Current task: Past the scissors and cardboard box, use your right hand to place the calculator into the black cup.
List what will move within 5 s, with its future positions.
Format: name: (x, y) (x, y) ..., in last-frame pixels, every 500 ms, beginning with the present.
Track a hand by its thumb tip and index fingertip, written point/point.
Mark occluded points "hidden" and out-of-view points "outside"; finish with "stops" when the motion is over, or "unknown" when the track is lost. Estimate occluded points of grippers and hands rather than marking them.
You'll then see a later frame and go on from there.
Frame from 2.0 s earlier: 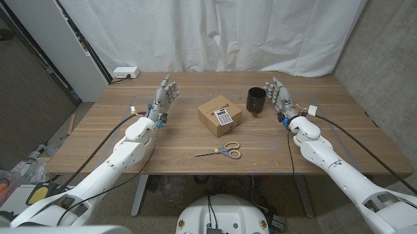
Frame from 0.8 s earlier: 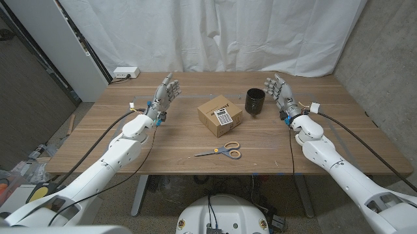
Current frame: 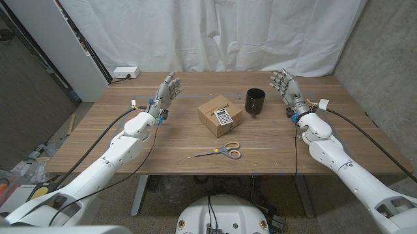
left robot hand: (174, 72)/(179, 79) (171, 71)/(177, 78) (167, 72)/(175, 78) (165, 72)/(173, 78) (163, 73)/(172, 79) (163, 73)/(171, 79) (163, 72)/(171, 78) (163, 72)/(171, 77) (166, 71)/(174, 76) (168, 71)/(176, 76) (169, 71)/(177, 76)
right robot hand: (283, 70)/(274, 73) (285, 70)/(275, 72) (287, 71)/(276, 73) (288, 72)/(276, 73) (287, 74)/(277, 75) (287, 75)/(276, 75) (286, 76)/(274, 75) (284, 78)/(272, 76) (281, 79)/(269, 78) (277, 81)/(268, 78) (274, 85)/(268, 80)

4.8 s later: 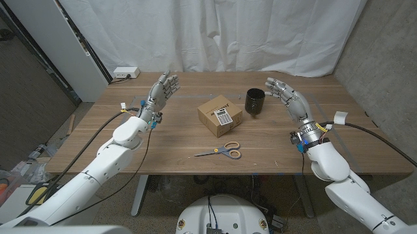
right robot hand: (275, 83)/(268, 79) (274, 88)/(268, 81) (273, 93)/(268, 83) (272, 98)/(268, 85) (268, 102)/(267, 86) (264, 107)/(265, 86) (260, 111)/(261, 91) (256, 115)/(256, 95) (252, 120)/(251, 99) (251, 125)/(249, 105) (250, 130)/(247, 110)

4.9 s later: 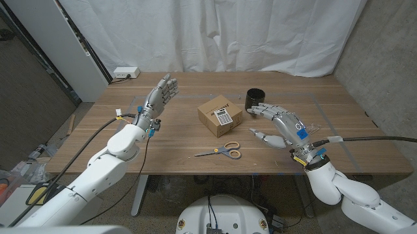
left robot hand: (169, 74)/(176, 79) (168, 74)/(175, 79) (167, 73)/(174, 78) (166, 73)/(173, 77) (164, 73)/(171, 77) (163, 73)/(170, 77) (161, 72)/(168, 76) (160, 71)/(166, 76) (158, 70)/(165, 75) stops
right robot hand: (250, 129)/(247, 110) (250, 132)/(245, 113) (250, 134)/(243, 116) (250, 136)/(242, 119) (246, 136)/(238, 119) (243, 135)/(235, 119) (240, 134)/(233, 118) (238, 132)/(231, 117) (235, 130)/(230, 117) (233, 130)/(227, 116) (232, 128)/(226, 115)

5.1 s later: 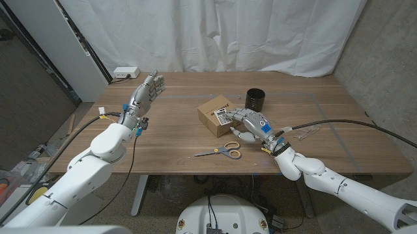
right robot hand: (231, 128)/(225, 115) (231, 127)/(225, 115) (230, 127)/(224, 115) (230, 126)/(224, 115) (229, 125)/(223, 115) (228, 123)/(223, 115) (228, 120)/(222, 116) (227, 118)/(222, 115) (227, 115)/(222, 112) (227, 111)/(222, 109) (228, 109)/(223, 107)

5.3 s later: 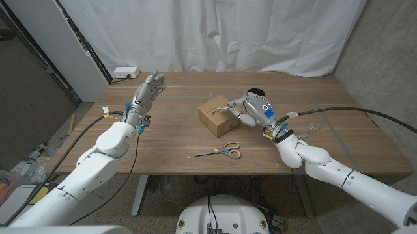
small white calculator: (225, 108) (227, 105) (230, 99) (232, 95) (233, 90) (235, 85) (238, 82) (243, 81) (247, 81) (252, 81) (255, 84)
left robot hand: (156, 70)/(163, 75) (156, 70)/(163, 75) (154, 68)/(161, 73) (153, 67)/(160, 73) (151, 66)/(159, 72) (148, 66)/(156, 72) (147, 67)/(155, 72) (147, 67)/(155, 72) (149, 67)/(157, 72) stops
right robot hand: (229, 109)/(224, 106) (231, 105)/(226, 103) (233, 100)/(229, 98) (235, 95)/(231, 93) (237, 89)/(233, 87) (240, 84)/(235, 82) (243, 82)/(239, 79) (247, 80)/(243, 77) (251, 80)/(248, 77) (256, 81)/(253, 77) (258, 83)/(255, 80)

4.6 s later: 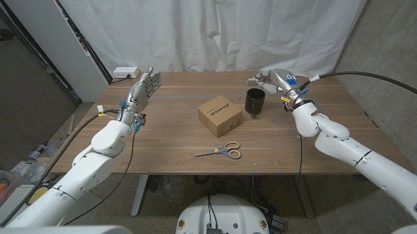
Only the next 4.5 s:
small white calculator: (253, 81) (255, 84) (257, 87) (258, 90) (257, 93) hidden hidden hidden hidden hidden
right robot hand: (257, 81)/(253, 77) (259, 84)/(255, 80) (261, 87)/(257, 83) (262, 90)/(258, 85) (260, 92)/(257, 88) (259, 92)/(256, 87) (258, 92)/(255, 85) (258, 89)/(255, 81) (258, 85)/(254, 77) (257, 81)/(253, 73)

